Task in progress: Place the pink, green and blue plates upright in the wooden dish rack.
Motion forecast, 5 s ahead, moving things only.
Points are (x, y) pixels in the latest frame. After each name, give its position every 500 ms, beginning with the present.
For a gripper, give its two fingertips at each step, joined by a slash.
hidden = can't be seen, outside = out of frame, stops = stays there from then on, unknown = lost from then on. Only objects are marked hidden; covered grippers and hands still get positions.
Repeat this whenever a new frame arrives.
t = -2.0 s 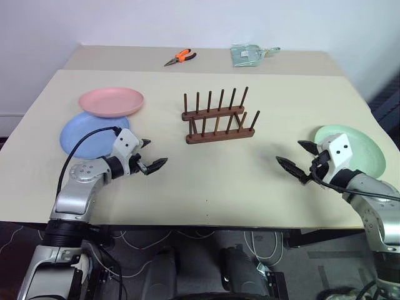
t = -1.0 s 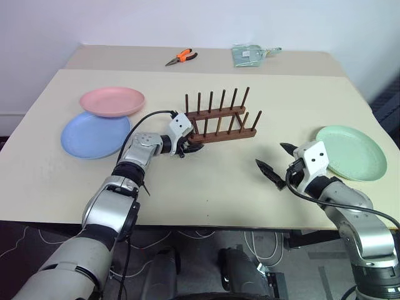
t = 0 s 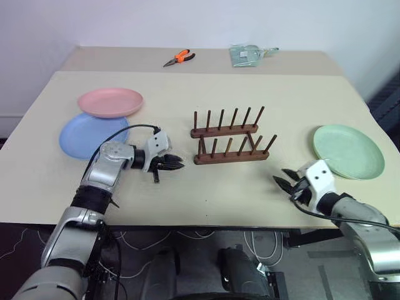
wooden dish rack: (231, 140) (233, 137) (232, 134) (232, 131) stops
pink plate: (112, 102) (112, 102) (112, 102) (112, 102) (112, 102) (119, 73) (247, 50) (247, 69) (286, 59) (279, 76) (272, 88)
left gripper: (183, 160)/(185, 166) (209, 159)/(211, 162) (142, 128)/(147, 123) (75, 97)/(84, 84) (104, 119)/(102, 111) (111, 100)/(113, 94) (217, 74)/(218, 69) (224, 81)/(225, 77) (156, 54)/(173, 58) (185, 105)/(196, 118) (196, 124)/(205, 137)
right gripper: (281, 169)/(273, 176) (262, 157)/(258, 160) (263, 153)/(250, 164) (264, 149)/(243, 167) (262, 148)/(242, 166) (286, 136)/(261, 155) (249, 111)/(257, 80) (257, 102)/(256, 96) (276, 92)/(276, 89) (281, 106)/(273, 109) (308, 129)/(289, 138)

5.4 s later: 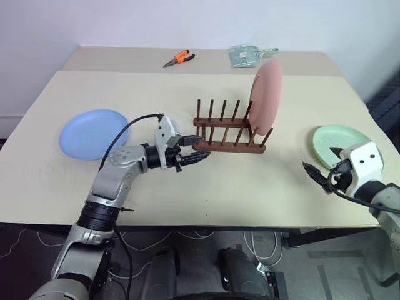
pink plate: (266, 97) (267, 97) (265, 97) (270, 99) (268, 100) (269, 107) (269, 114) (266, 114) (271, 115) (271, 115) (267, 114)
green plate: (351, 153) (352, 153) (381, 71) (286, 16) (244, 73) (240, 94) (238, 110) stops
blue plate: (95, 133) (95, 133) (95, 133) (95, 133) (95, 133) (95, 133) (95, 133) (95, 133) (97, 133) (111, 127) (189, 71)
left gripper: (204, 138)/(211, 152) (206, 138)/(214, 153) (192, 132)/(200, 146) (181, 126)/(191, 137) (183, 126)/(193, 138) (184, 128)/(193, 140) (184, 129)/(194, 142) (127, 121)/(135, 120) (75, 144)/(81, 133) (86, 142)/(86, 136) (152, 63)/(154, 59)
right gripper: (329, 148)/(302, 162) (334, 158)/(324, 166) (357, 96)/(350, 100) (285, 19)/(275, 20) (247, 66)/(240, 66) (249, 77)/(235, 76) (253, 79)/(233, 83) (260, 107)/(238, 134) (248, 129)/(231, 157) (247, 123)/(227, 151) (192, 136)/(202, 102)

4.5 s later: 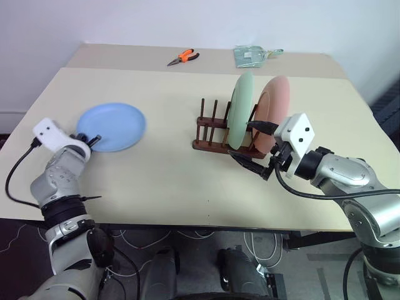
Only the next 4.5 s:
blue plate: (111, 127) (189, 71) (197, 74) (199, 76) (201, 79) (204, 84) (209, 98) (212, 107) stops
left gripper: (86, 142)/(86, 136) (152, 63)/(154, 59) (159, 65)/(163, 62) (152, 83)/(163, 84) (145, 100)/(164, 107) (144, 111)/(166, 121) (150, 114)/(172, 125) (149, 117)/(172, 129) (132, 125)/(154, 137) (134, 137)/(154, 151)
right gripper: (247, 123)/(227, 151) (192, 136)/(202, 102) (193, 116)/(190, 111) (196, 101)/(192, 97) (200, 85)/(193, 83) (204, 75)/(196, 74) (214, 74)/(201, 69) (246, 75)/(226, 74) (344, 105)/(318, 115) (326, 150)/(306, 160)

